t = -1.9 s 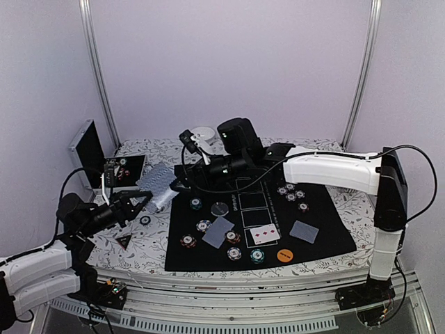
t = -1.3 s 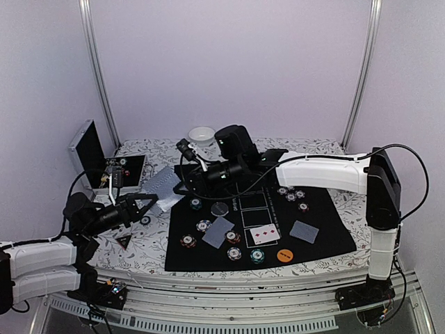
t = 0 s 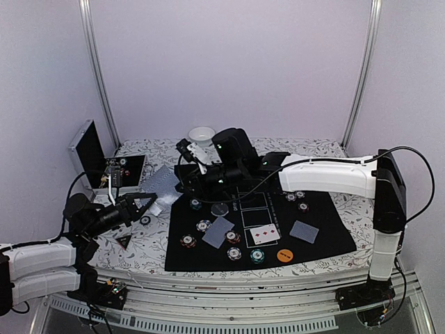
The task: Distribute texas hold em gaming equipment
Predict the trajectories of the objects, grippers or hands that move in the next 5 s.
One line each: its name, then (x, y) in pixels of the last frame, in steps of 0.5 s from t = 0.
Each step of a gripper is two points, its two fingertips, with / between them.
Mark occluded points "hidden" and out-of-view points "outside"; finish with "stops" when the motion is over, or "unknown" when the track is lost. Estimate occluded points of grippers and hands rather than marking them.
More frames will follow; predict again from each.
deck of blue-backed playing cards: (159, 192) (159, 194) (159, 195) (159, 196) (159, 196) (158, 196) (159, 207) (160, 215) (164, 223) stops
ace of diamonds card: (163, 187) (163, 189) (163, 191) (163, 191) (163, 192) (168, 194) (171, 203) (171, 210) (174, 219) (179, 218) (183, 191)
many-pip diamonds card: hidden hidden hidden hidden hidden (161, 193) (163, 205) (164, 213) (167, 221) stops
left gripper: (156, 195)/(156, 199) (157, 196)/(156, 201) (157, 198)/(156, 202) (157, 199)/(156, 202) (157, 199)/(156, 202) (158, 199)/(156, 203) (159, 208)/(157, 212) (159, 215)/(158, 219) (162, 223)/(161, 227) stops
right gripper: (175, 186)/(178, 191) (172, 189)/(176, 194) (168, 192)/(173, 198) (162, 197)/(167, 202) (164, 192)/(167, 195) (169, 188)/(171, 191) (171, 198)/(172, 200) (171, 206)/(172, 208) (174, 214)/(175, 217) (182, 212)/(184, 214) (186, 183)/(187, 185)

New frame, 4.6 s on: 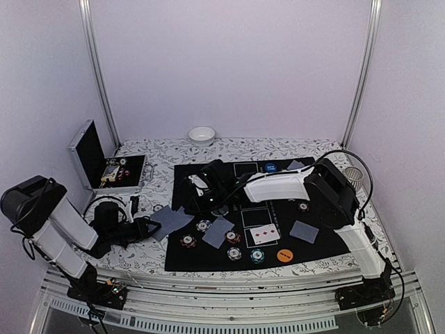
deck of blue-backed playing cards: (163, 224) (164, 223) (159, 216) (155, 213) stops
ace of diamonds card: (180, 218) (183, 186) (233, 169) (282, 202) (266, 214) (259, 214) stops
many-pip diamonds card: (168, 222) (169, 220) (165, 214) (161, 212) stops
left gripper: (161, 224)/(160, 228) (161, 223)/(160, 227) (157, 217)/(155, 220) (152, 214)/(151, 217) stops
right gripper: (184, 211)/(185, 213) (186, 178)/(187, 180) (236, 169)/(238, 170) (277, 202)/(278, 204) (259, 215)/(260, 216) (252, 214)/(254, 216) (252, 214)/(254, 216) (252, 213)/(254, 216) (254, 208)/(260, 212) (264, 190)/(271, 192) (263, 193)/(271, 194)

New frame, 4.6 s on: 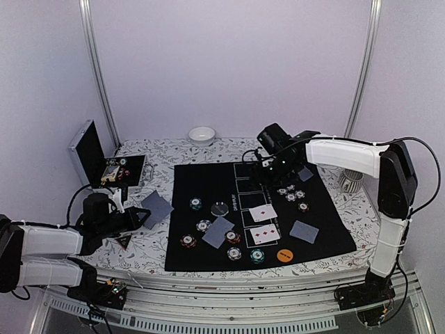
deck of blue-backed playing cards: (154, 211) (154, 211) (154, 211) (154, 211) (156, 199) (159, 194) stops
many-pip diamonds card: (159, 209) (159, 209) (159, 209) (159, 209) (162, 197) (166, 191) stops
left gripper: (151, 211)/(149, 215) (151, 211)/(149, 215) (150, 211)/(149, 215) (150, 212)/(149, 215) (151, 201)/(150, 205) (155, 197)/(154, 201) (158, 195)/(157, 199) stops
right gripper: (266, 185)/(275, 186) (262, 196)/(269, 197) (257, 208)/(263, 207) (254, 213)/(260, 213) (220, 178)/(224, 185) (197, 177)/(201, 184) (182, 187)/(186, 192) (175, 190)/(179, 195) (180, 190)/(185, 196) (175, 195)/(179, 201) (168, 194)/(171, 199)

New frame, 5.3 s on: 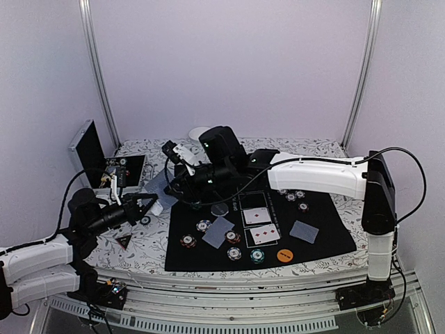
deck of blue-backed playing cards: (161, 193) (159, 200) (160, 223) (161, 223) (161, 223) (159, 222) (157, 220) stops
many-pip diamonds card: (165, 190) (170, 197) (170, 220) (171, 220) (172, 220) (179, 218) (214, 197) (257, 169) (270, 192) (260, 198) (258, 199)
left gripper: (158, 196)/(157, 200) (157, 202)/(156, 205) (159, 223)/(157, 226) (161, 222)/(159, 225) (161, 222)/(159, 225) (158, 221)/(156, 225) (156, 220)/(155, 224) stops
right gripper: (163, 190)/(166, 193) (168, 192)/(170, 195) (170, 216)/(172, 218) (172, 215)/(174, 217) (172, 215)/(175, 217) (180, 212)/(181, 214) (213, 192)/(215, 194) (255, 167)/(258, 169) (265, 191)/(267, 193) (253, 197)/(255, 199) (250, 198)/(254, 200)

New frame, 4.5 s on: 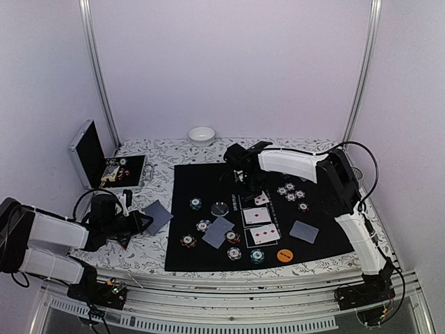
deck of blue-backed playing cards: (156, 218) (156, 218) (156, 218) (155, 214) (154, 208) (153, 199) (151, 187) (150, 182) (151, 185) (152, 187) (155, 192)
left gripper: (154, 219)/(152, 222) (154, 219)/(152, 222) (154, 219)/(152, 222) (153, 214)/(151, 218) (152, 208)/(150, 212) (150, 201)/(149, 205) (148, 192)/(147, 196) (147, 189)/(147, 193) (148, 190)/(148, 194) (149, 192)/(149, 196) (153, 197)/(153, 201)
right gripper: (252, 198)/(254, 200) (250, 198)/(254, 200) (247, 198)/(254, 200) (239, 188)/(246, 192) (229, 175)/(234, 180) (210, 171)/(215, 177) (182, 176)/(186, 181) (167, 180)/(171, 184) (162, 184)/(166, 188) (159, 186)/(163, 191) (164, 187)/(167, 193)

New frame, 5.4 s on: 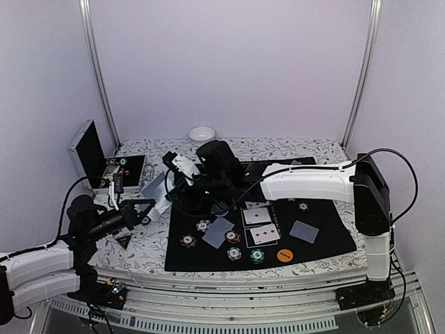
deck of blue-backed playing cards: (156, 196) (156, 198) (155, 196) (155, 194) (158, 196) (160, 199) (164, 202) (167, 207) (165, 205) (164, 202) (163, 201)
left gripper: (155, 201)/(154, 205) (155, 203)/(154, 206) (154, 200)/(153, 204) (153, 199)/(153, 203) (155, 201)/(154, 205) (157, 203)/(155, 207) (159, 206)/(158, 211) (162, 210)/(161, 215) (161, 208)/(160, 213) stops
right gripper: (165, 196)/(170, 201) (160, 215)/(166, 220) (161, 208)/(167, 214) (165, 195)/(169, 200) (167, 192)/(172, 196) (170, 188)/(175, 193) (173, 187)/(177, 191) (175, 190)/(179, 194) (173, 195)/(177, 199) (171, 198)/(174, 202) (166, 198)/(171, 204)

